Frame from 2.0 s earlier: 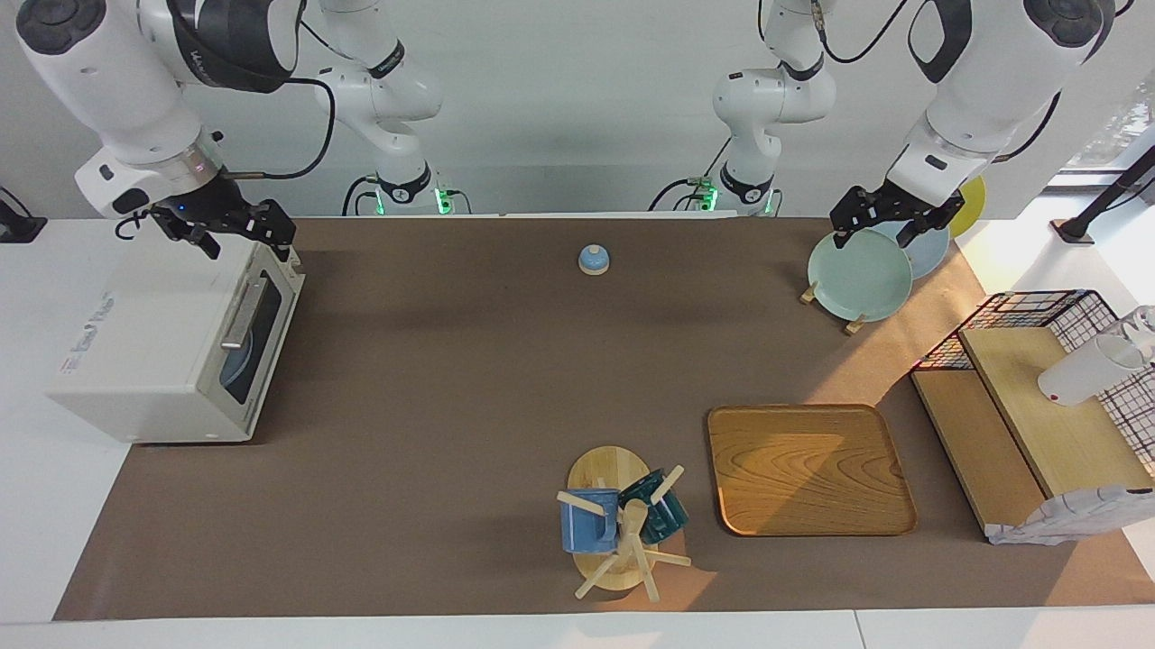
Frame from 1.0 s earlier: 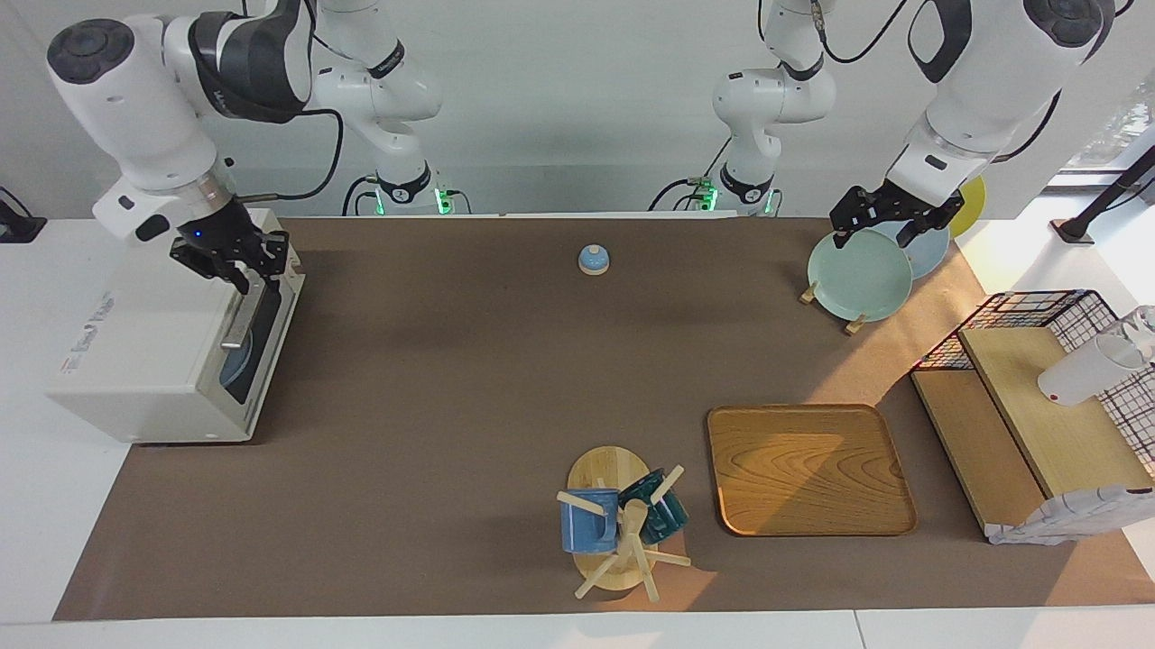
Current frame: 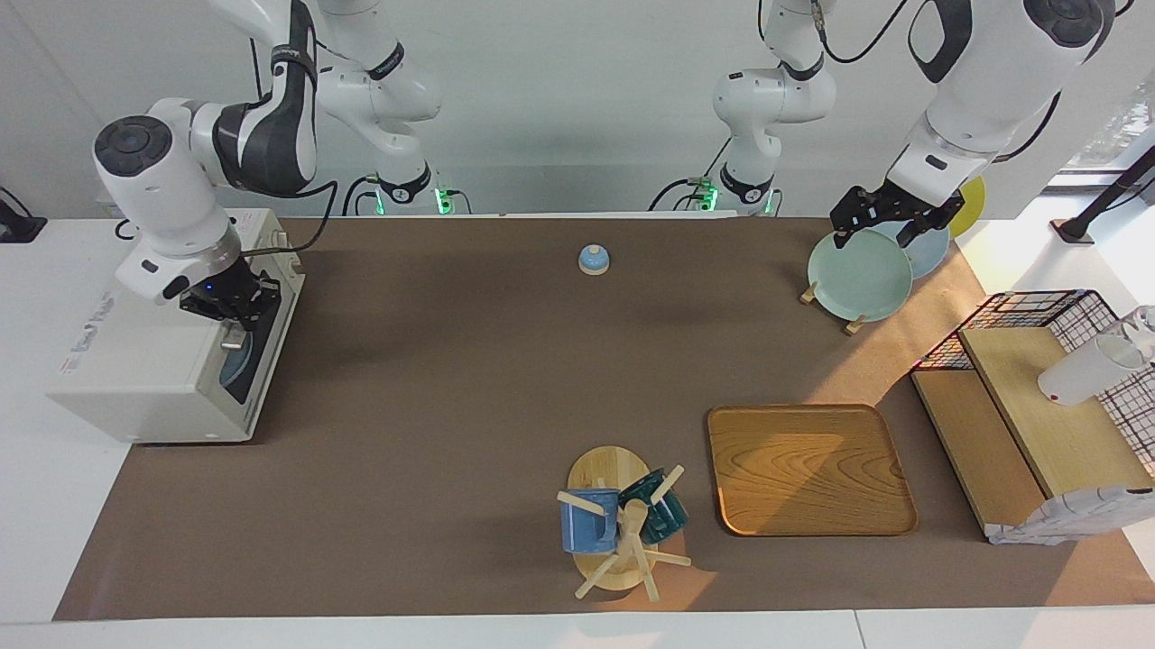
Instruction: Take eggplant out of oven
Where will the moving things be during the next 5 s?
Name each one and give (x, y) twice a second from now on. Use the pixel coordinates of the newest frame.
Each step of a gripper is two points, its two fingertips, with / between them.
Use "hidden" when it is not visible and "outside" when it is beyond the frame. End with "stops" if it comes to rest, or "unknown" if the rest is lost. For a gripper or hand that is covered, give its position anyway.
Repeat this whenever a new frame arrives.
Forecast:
toaster oven door: (254, 337) (256, 337) (276, 343) (309, 354) (315, 363) stops
light blue plate: (251, 357) (251, 357) (251, 357) (251, 357) (251, 357) (251, 357) (259, 359) (282, 365) (361, 367) (504, 349) (570, 370)
dark purple eggplant: hidden hidden hidden (237, 355) (255, 355) (258, 355) (266, 358) (281, 367) (337, 374) (479, 353) (548, 368)
robot's left gripper: (842, 244)/(901, 242) (842, 244)/(901, 242) (842, 244)/(901, 242) (842, 244)/(901, 242) (842, 244)/(901, 242) (842, 244)/(901, 242) (842, 244)/(901, 242) (844, 244)/(903, 242) (846, 244)/(905, 242) (855, 248)/(914, 244) (876, 256)/(933, 251)
robot's right gripper: (250, 326)/(250, 326) (253, 328)/(253, 328) (308, 343)/(309, 343) (353, 375)/(353, 375) (382, 383)/(383, 382) (346, 364)/(361, 363) (300, 361)/(341, 356) (323, 357)/(326, 357) (418, 346)/(419, 346) (585, 326)/(586, 326) (635, 361)/(637, 361)

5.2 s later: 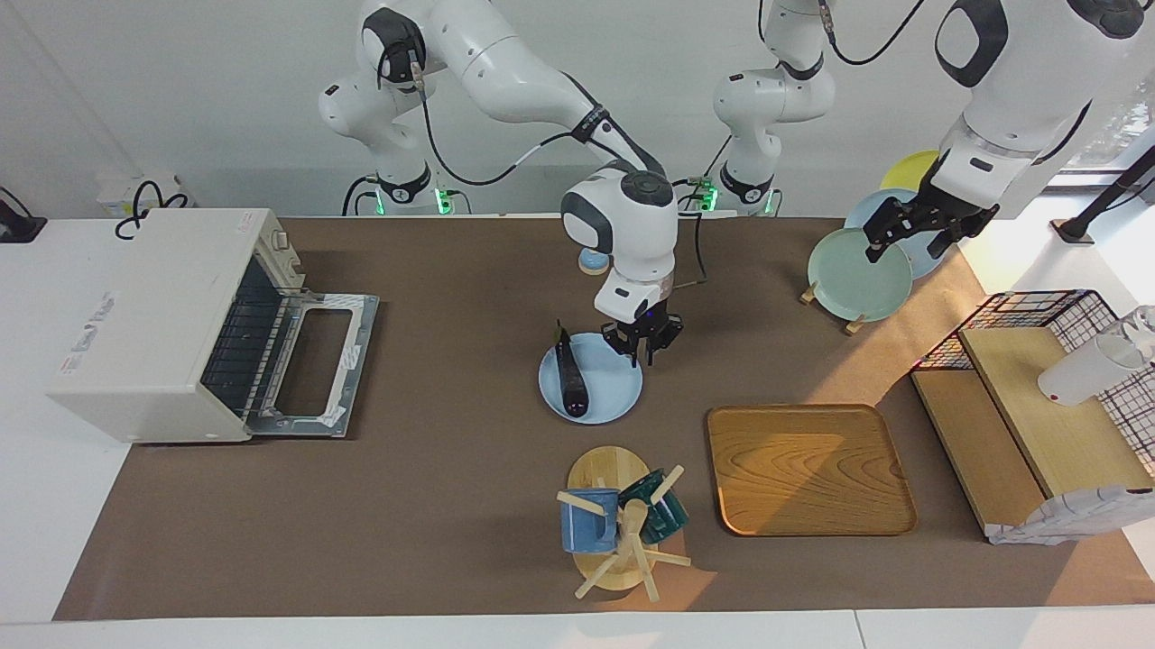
toaster oven door: (316, 364) (316, 364) (316, 364) (316, 364) (316, 364) (312, 361) (292, 350) (260, 338) stops
dark purple eggplant: (570, 373) (572, 373) (572, 373) (572, 373) (572, 373) (572, 373) (575, 375) (607, 386) (747, 406) (820, 444) (824, 468)
robot's left gripper: (876, 258)/(933, 253) (866, 265)/(924, 261) (731, 301)/(787, 304) (592, 335)/(643, 345) (552, 350)/(597, 363) (555, 361)/(594, 371) (566, 367)/(585, 372) (596, 378)/(611, 381) (730, 386)/(746, 387) (820, 418)/(835, 418) (811, 451)/(826, 451)
robot's right gripper: (635, 366)/(647, 365) (570, 369)/(581, 367) (423, 374)/(426, 374) (396, 374)/(399, 374) (378, 376)/(380, 376) (364, 377)/(366, 376) (323, 341)/(326, 341) (268, 317)/(272, 317) (258, 286)/(282, 284) (250, 267)/(310, 263) (247, 267)/(308, 264)

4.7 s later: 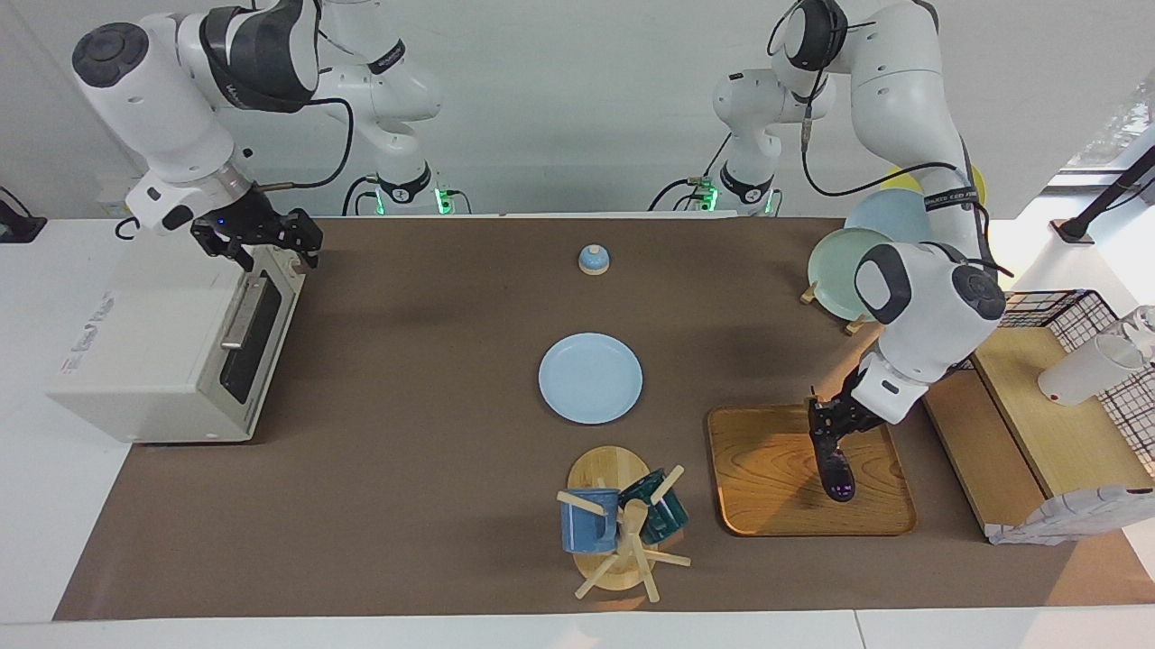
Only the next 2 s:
robot's left gripper: (818, 440)/(833, 440) (810, 450)/(829, 451) (813, 434)/(863, 435) (875, 340)/(931, 340) (871, 246)/(929, 240)

